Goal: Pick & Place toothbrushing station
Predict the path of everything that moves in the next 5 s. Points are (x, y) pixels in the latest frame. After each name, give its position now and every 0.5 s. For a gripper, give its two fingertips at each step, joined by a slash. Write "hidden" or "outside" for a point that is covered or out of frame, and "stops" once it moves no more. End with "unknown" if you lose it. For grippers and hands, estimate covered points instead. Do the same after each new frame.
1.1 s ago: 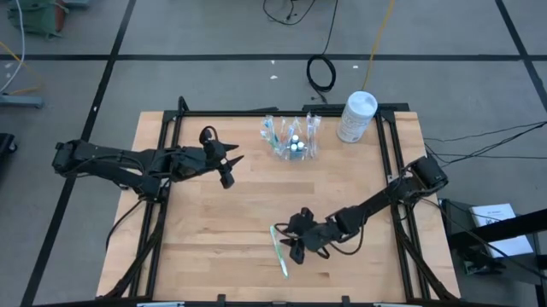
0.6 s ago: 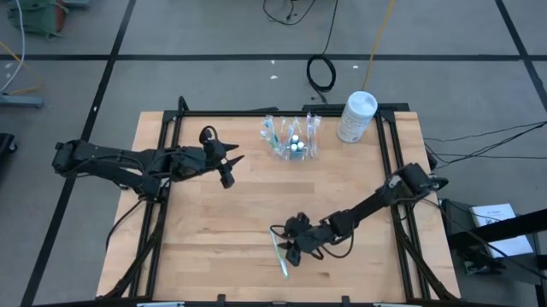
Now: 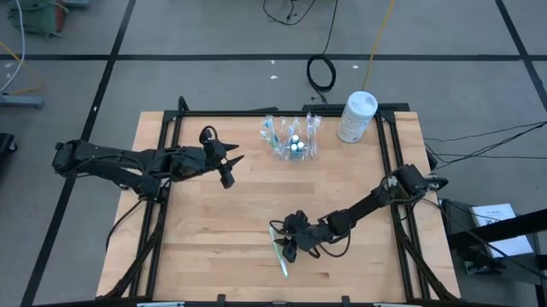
green and white wrapped toothbrush: (279, 252) (279, 250) (285, 225) (296, 179) (307, 142) (313, 129) (312, 131) (311, 132) (313, 135) stops
robot's left gripper: (239, 146)/(244, 155) (239, 146)/(244, 155) (240, 146)/(244, 155) (246, 143)/(250, 153) (247, 144)/(251, 153) (247, 142)/(251, 152) (247, 141)/(251, 151) (248, 143)/(252, 153) (244, 141)/(248, 151) (226, 137)/(230, 146) (213, 126)/(217, 134)
robot's right gripper: (274, 241)/(277, 233) (274, 238)/(275, 237) (275, 232)/(275, 232) (293, 180)/(293, 180) (307, 133)/(307, 133) (316, 121)/(316, 121) (313, 119)/(313, 119) (311, 122)/(311, 122) (314, 130)/(314, 130) (317, 135)/(317, 135) (317, 136)/(318, 136)

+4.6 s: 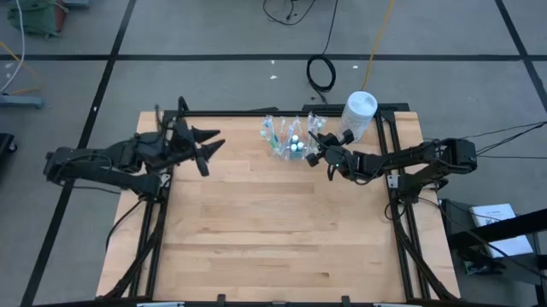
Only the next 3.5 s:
robot's left gripper: (222, 132)/(226, 141) (211, 126)/(215, 133) (197, 123)/(202, 130) (196, 125)/(200, 132) (187, 124)/(192, 130) (180, 126)/(185, 133) (176, 132)/(180, 139) (200, 160)/(200, 171)
robot's right gripper: (317, 135)/(317, 135) (316, 137)/(318, 135) (318, 140)/(323, 136) (325, 150)/(328, 144) (344, 185)/(342, 178) (363, 204)/(359, 198) (373, 203)/(369, 197) (362, 203)/(359, 197)

